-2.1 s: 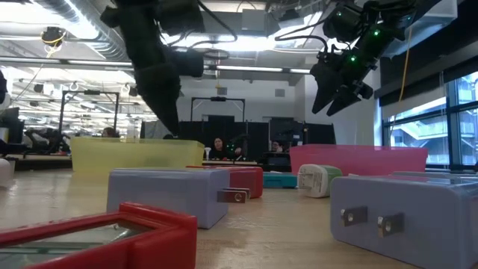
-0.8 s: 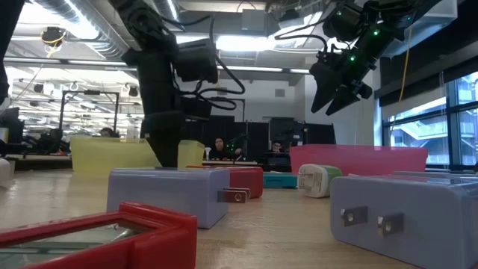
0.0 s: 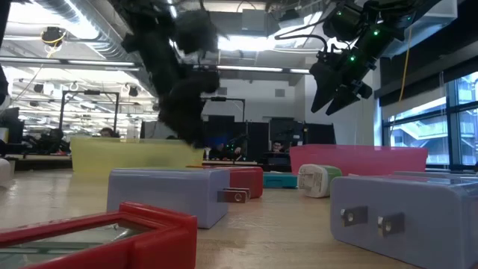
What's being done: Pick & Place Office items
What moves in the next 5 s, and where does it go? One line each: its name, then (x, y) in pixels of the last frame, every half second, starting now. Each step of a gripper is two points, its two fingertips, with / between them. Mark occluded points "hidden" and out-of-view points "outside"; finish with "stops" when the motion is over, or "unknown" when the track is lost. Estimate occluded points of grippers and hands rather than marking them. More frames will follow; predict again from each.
small blue item: (211, 140) (189, 105) hidden hidden hidden hidden hidden hidden hidden hidden hidden
robot's left gripper: (199, 150)/(204, 148) (176, 111)/(184, 112) (141, 136)/(148, 141) (136, 149)/(142, 154) (136, 145)/(143, 151) (195, 117)/(204, 114) (248, 104)/(255, 98) (261, 156)/(270, 157) (256, 179)/(266, 186) (256, 181)/(264, 185) (257, 172)/(264, 175)

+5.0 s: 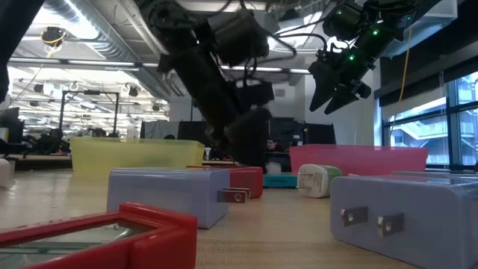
small gray item: (269, 168) (229, 120) (188, 72) (160, 98) hidden hidden hidden hidden hidden hidden hidden
robot's left gripper: (257, 172)/(264, 175) (235, 85)/(243, 86) (181, 70)/(188, 73) (154, 91)/(161, 95) (144, 128)/(150, 134) (147, 142)/(155, 145) (148, 143)/(156, 146) (147, 142)/(158, 146) (183, 113)/(192, 105) (146, 88)/(144, 64) (132, 82)/(100, 69)

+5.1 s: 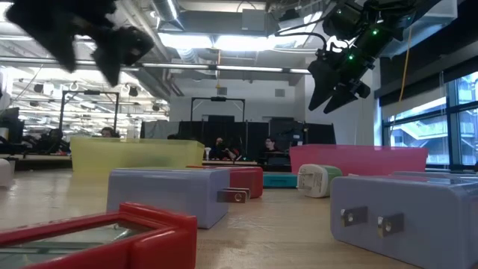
pale pink wall charger: (3, 173) (3, 173) (3, 173) (3, 173) (3, 173) (3, 173) hidden (16, 175) stops
robot's left gripper: (115, 86)/(77, 73) (82, 117)/(36, 110) (58, 149)/outside (27, 152)/outside (13, 166)/outside (9, 167)/outside outside (49, 179)/outside (38, 157)/outside (63, 148)/outside (58, 177)/(0, 173)

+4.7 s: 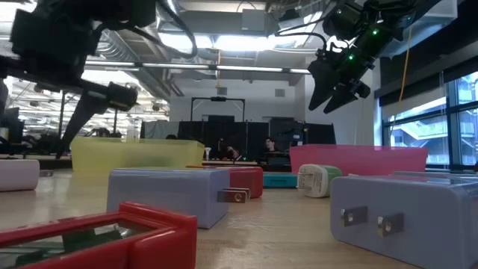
pale pink wall charger: (16, 175) (15, 175) (14, 176) (14, 176) (14, 176) (14, 176) (14, 176) (69, 141) (172, 81) (226, 71) (253, 85)
robot's left gripper: (55, 159)/outside (66, 178)/(11, 177) (111, 165)/(63, 168) (123, 135)/(113, 136) (56, 133)/(36, 130) (33, 161)/outside (29, 177)/outside (67, 154)/(56, 162) (186, 76)/(194, 77) (225, 69)/(236, 70) (252, 83)/(264, 84)
robot's right gripper: (310, 110)/(324, 113) (310, 110)/(324, 113) (310, 110)/(324, 113) (310, 110)/(324, 113) (310, 110)/(324, 113) (310, 110)/(324, 113) (310, 110)/(324, 113) (310, 110)/(324, 113) (310, 110)/(324, 113) (304, 104)/(319, 108) (297, 97)/(312, 102)

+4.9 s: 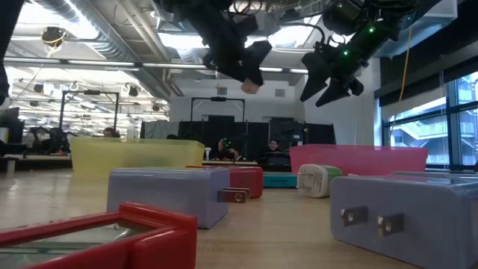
pale pink wall charger: (251, 85) (261, 85) (265, 72) (260, 64) (259, 63) (271, 70) (294, 97) (318, 128) hidden hidden hidden
robot's left gripper: (250, 83)/(261, 85) (259, 86)/(271, 82) (263, 71)/(274, 62) (267, 64)/(277, 54) (268, 64)/(278, 53) (264, 68)/(277, 57) (249, 88)/(263, 82) (246, 103)/(260, 97) (247, 102)/(261, 97) (250, 113)/(261, 108) (253, 132)/(261, 126)
robot's right gripper: (301, 100)/(316, 106) (290, 98)/(301, 107) (266, 94)/(273, 92) (254, 64)/(263, 64) (256, 66)/(264, 68) (263, 77)/(268, 77) (312, 116)/(317, 114) (331, 147)/(336, 146) (334, 163)/(339, 161) (331, 163)/(340, 158) (330, 131)/(341, 130)

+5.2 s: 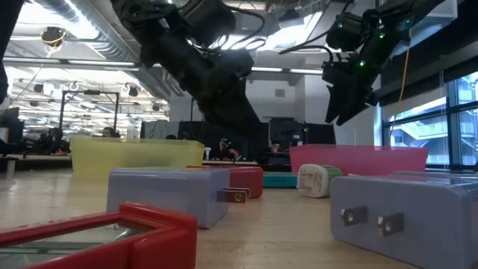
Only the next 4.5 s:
flat teal item: (278, 180) (278, 180) (278, 180) (268, 150) (228, 104) (190, 103) hidden hidden hidden hidden
robot's left gripper: (256, 141)/(263, 135) (277, 153)/(283, 151) (272, 189)/(277, 194) (272, 168)/(276, 169) (217, 93)/(222, 93) (172, 122)/(177, 125) (158, 147)/(164, 149) (154, 149)/(161, 151) (179, 130)/(189, 128) (158, 116)/(147, 96)

